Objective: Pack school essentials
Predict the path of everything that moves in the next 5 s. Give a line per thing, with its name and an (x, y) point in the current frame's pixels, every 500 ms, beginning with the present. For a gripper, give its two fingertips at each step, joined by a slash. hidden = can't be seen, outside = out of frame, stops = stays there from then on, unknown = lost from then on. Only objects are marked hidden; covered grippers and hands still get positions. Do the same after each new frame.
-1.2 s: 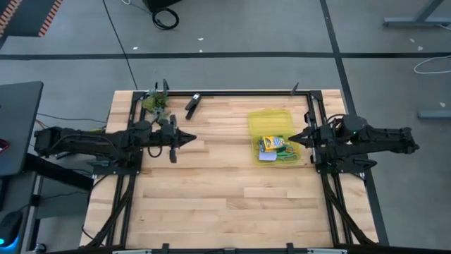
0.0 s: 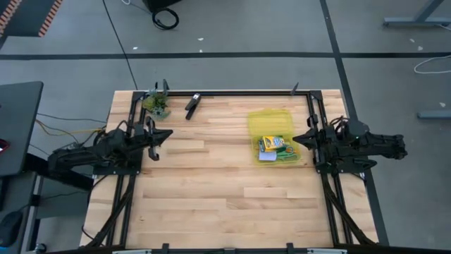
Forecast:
robot's left gripper: (174, 131)/(174, 131) (174, 133)/(174, 133) (176, 141)/(176, 141) stops
robot's right gripper: (293, 138)/(293, 138) (285, 143)/(285, 143) (281, 148)/(281, 148) stops

